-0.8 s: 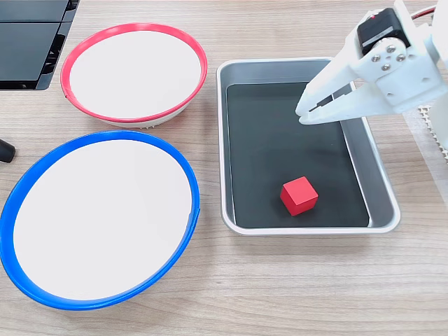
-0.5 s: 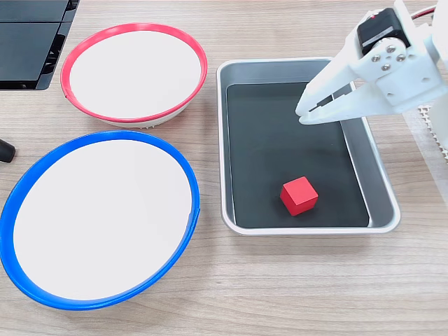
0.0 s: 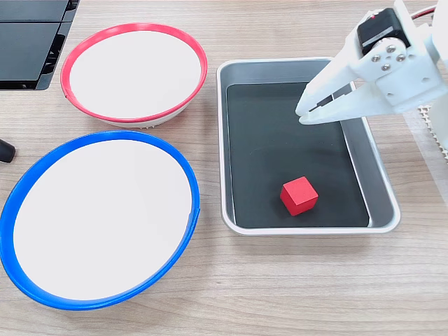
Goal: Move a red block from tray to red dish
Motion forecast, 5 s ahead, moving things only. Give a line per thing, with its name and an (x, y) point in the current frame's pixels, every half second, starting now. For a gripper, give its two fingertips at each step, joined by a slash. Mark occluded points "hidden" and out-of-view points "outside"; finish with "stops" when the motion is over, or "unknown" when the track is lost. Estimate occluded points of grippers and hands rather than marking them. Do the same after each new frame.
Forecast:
red block: (299, 196) (299, 196) (299, 196) (299, 196) (299, 196) (299, 195) (301, 194) (267, 147) (185, 58) (133, 73) (127, 81)
white gripper: (298, 113)/(301, 121) (296, 101)/(299, 108) (294, 89)/(298, 94) (289, 133)/(299, 132) (287, 185)/(315, 178) (280, 191)/(317, 182) (286, 193)/(317, 184) (255, 146)/(282, 142) (173, 51)/(201, 58) (113, 63)/(152, 70) (151, 25)/(185, 36)

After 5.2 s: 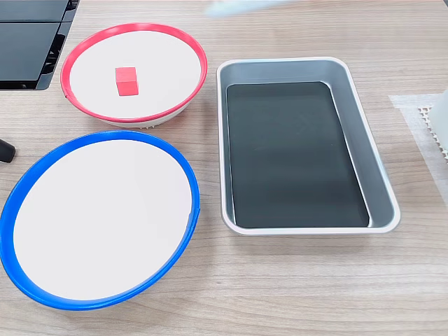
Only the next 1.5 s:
white gripper: (193, 0)/(207, 13) (296, 108)/(300, 117) (295, 111)/(299, 120) (294, 114)/(298, 123)

